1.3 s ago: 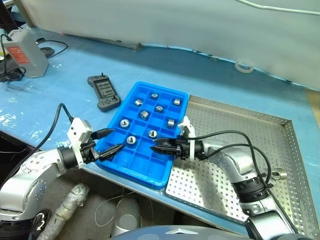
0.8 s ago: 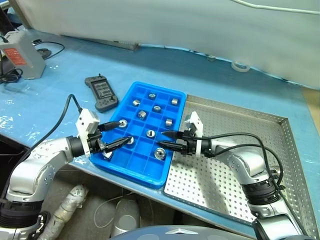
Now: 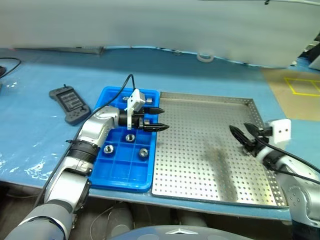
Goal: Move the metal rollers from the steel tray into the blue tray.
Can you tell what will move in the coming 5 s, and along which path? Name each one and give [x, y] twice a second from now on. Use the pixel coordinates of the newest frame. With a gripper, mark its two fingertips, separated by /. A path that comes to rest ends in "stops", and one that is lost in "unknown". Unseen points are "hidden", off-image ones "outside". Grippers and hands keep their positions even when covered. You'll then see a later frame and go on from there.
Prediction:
metal roller: [247, 150] [242, 145] [245, 144] [224, 128] [184, 125] [153, 137] [149, 145] [147, 164] [134, 167] [131, 169] [128, 170]
left gripper: [165, 111]/[170, 127] [170, 114]/[174, 130] [168, 114]/[172, 130] [162, 113]/[167, 128] [136, 125]/[144, 140] [111, 143]/[121, 159] [111, 144]/[124, 159] [123, 130]/[134, 145] [141, 111]/[150, 125] [149, 107]/[158, 121] [157, 103]/[166, 117]
right gripper: [229, 125]/[243, 123] [241, 138]/[256, 138] [241, 141]/[250, 141] [216, 126]/[224, 124] [176, 126]/[182, 121] [147, 143]/[150, 134] [142, 151]/[146, 142] [150, 154]/[152, 139] [182, 116]/[192, 106] [190, 112]/[202, 105] [198, 108]/[212, 104]

